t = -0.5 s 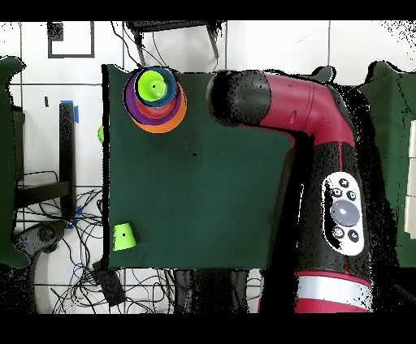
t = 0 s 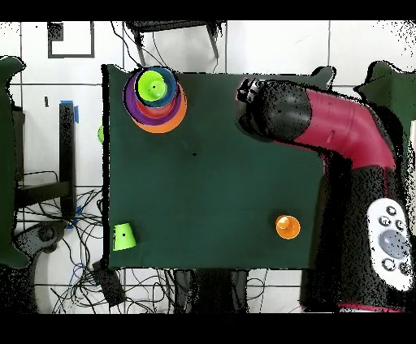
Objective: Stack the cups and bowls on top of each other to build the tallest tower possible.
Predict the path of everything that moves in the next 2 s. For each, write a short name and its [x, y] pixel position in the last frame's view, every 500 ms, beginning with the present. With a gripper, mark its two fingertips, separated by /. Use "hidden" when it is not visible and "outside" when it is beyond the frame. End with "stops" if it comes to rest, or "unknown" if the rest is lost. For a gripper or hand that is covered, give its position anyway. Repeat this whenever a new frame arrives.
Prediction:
black robot gripper: [247, 122]/[265, 129] [271, 158]/[288, 167] [274, 182]/[291, 191] [265, 197]/[282, 205] [265, 205]/[282, 212]

